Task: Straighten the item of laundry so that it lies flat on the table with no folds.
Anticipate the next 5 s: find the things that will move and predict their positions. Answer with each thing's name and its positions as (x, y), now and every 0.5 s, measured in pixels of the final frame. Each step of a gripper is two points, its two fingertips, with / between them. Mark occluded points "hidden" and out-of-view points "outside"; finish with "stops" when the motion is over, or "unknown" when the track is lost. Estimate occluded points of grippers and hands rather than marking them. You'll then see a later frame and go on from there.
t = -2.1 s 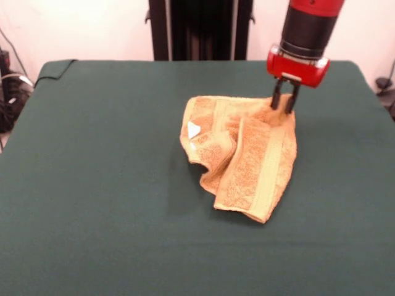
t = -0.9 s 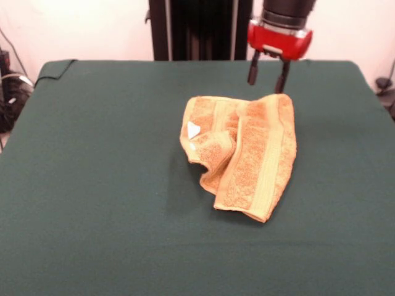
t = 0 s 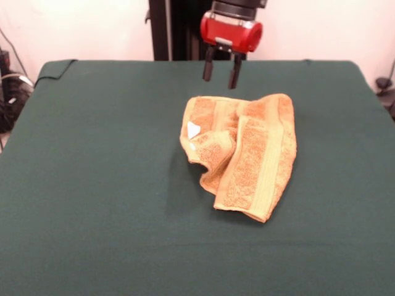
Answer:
gripper: (228, 88)/(210, 82) (224, 91)/(207, 85) (208, 99)/(193, 92) (199, 109)/(186, 102) (200, 99)/(187, 91) (189, 78)/(178, 70) (182, 80)/(173, 71) (197, 91)/(187, 82) (209, 100)/(195, 92) (227, 127)/(210, 118) (257, 163)/(236, 154)

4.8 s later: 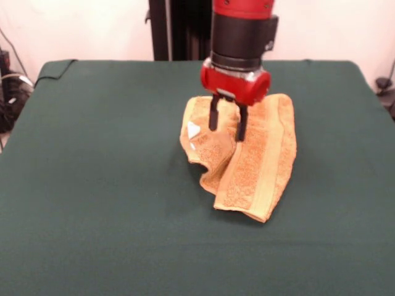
gripper: (240, 143)/(220, 134) (267, 171)/(245, 162) (295, 182)/(272, 174) (296, 182)/(273, 174) (280, 181)/(259, 173) (276, 177)/(255, 169) (265, 163)/(244, 156) (256, 157)/(236, 150) (255, 159)/(234, 152) (256, 161)/(235, 155) (260, 162)/(239, 156)

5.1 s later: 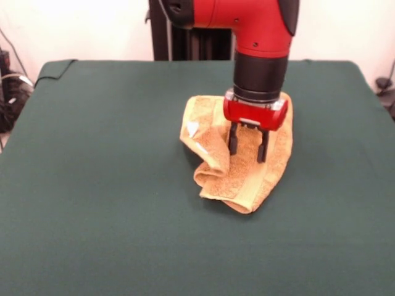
orange towel: (238, 147) (238, 147) (237, 146) (238, 147) (243, 147) (250, 149) (253, 150) (254, 150) (253, 146) (251, 141) (250, 141)
gripper: (260, 162)/(239, 156) (248, 161)/(241, 159) (244, 160)/(244, 160) (245, 161)/(245, 161) (249, 159)/(249, 159) (264, 160)/(264, 160) (266, 163)/(266, 163) (267, 161)/(267, 161) (267, 144)/(267, 144) (267, 121)/(267, 121) (269, 117)/(269, 117)

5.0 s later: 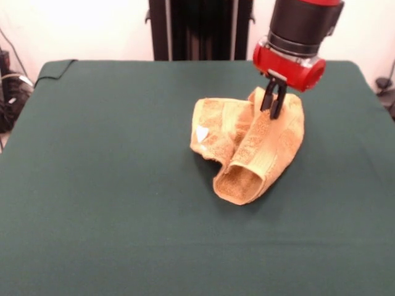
orange towel: (249, 141) (251, 141) (252, 143) (254, 146) (256, 148) (257, 151) (259, 154) (260, 157) (261, 173) (271, 185) (273, 191)
gripper: (270, 117)/(270, 117) (275, 120)/(275, 120) (285, 125)/(285, 125) (288, 131)/(288, 131) (289, 140)/(289, 140) (292, 149)/(292, 149) (299, 157)/(299, 157) (310, 166)/(310, 166) (343, 186)/(343, 186) (367, 197)/(367, 197) (363, 206)/(363, 206)

